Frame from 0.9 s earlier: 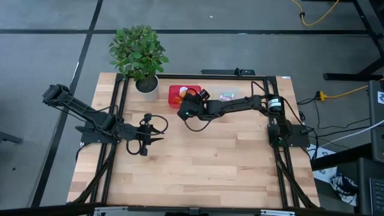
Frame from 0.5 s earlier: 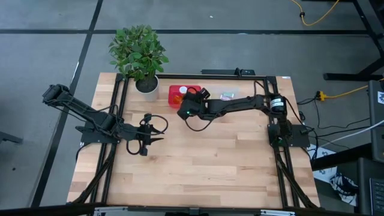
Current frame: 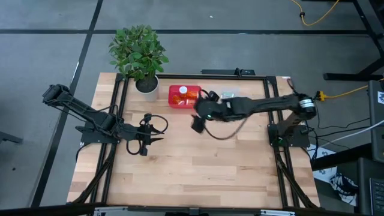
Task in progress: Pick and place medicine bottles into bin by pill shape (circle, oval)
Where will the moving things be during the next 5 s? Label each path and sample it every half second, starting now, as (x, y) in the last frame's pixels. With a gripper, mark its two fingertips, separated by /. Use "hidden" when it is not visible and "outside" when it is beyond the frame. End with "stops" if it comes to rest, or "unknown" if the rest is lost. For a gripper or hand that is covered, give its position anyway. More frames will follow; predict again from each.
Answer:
robot's left gripper: (164, 134)/(164, 138) (164, 134)/(164, 138) (164, 133)/(164, 137) (164, 133)/(164, 137) (164, 133)/(164, 137) (164, 133)/(164, 137) (160, 126)/(160, 130) (154, 124)/(154, 128) (151, 119)/(151, 123) (153, 121)/(153, 124) (153, 122)/(153, 126)
robot's right gripper: (190, 113)/(196, 104) (204, 126)/(207, 113) (228, 128)/(229, 118) (241, 127)/(240, 117) (243, 124)/(243, 114) (242, 124)/(243, 114) (242, 124)/(243, 114) (242, 122)/(243, 113) stops

